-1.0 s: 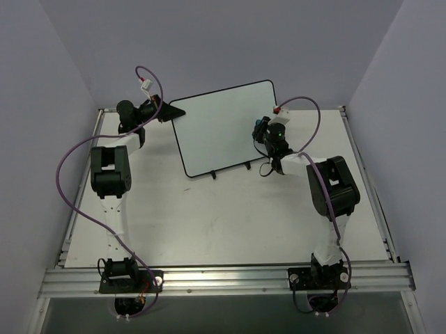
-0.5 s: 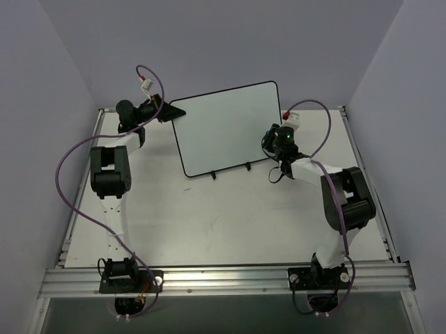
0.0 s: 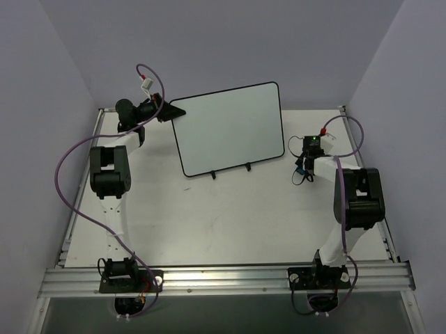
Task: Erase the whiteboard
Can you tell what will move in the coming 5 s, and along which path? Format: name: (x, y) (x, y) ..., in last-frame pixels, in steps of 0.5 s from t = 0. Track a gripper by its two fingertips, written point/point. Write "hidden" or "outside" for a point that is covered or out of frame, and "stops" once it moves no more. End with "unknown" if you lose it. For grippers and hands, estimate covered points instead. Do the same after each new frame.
black-framed whiteboard: (229, 129) (228, 129) (226, 129) (222, 130) (216, 133) stops
left gripper: (186, 112)/(183, 115) (184, 112)/(182, 115) (183, 113)/(180, 115) (178, 113)/(176, 116) (174, 117)/(172, 120) (175, 120)/(172, 122) (175, 122)/(173, 125) (166, 122)/(162, 126) (128, 117)/(119, 125) (91, 113)/(76, 124) (90, 150)/(71, 166)
right gripper: (298, 164)/(308, 174) (295, 157)/(316, 165) (297, 146)/(345, 148) (297, 147)/(347, 147) (296, 148)/(346, 147) (295, 148)/(345, 147) (295, 149)/(345, 147) (295, 148)/(346, 145) (300, 145)/(350, 146) (305, 143)/(354, 146) (311, 155)/(355, 161)

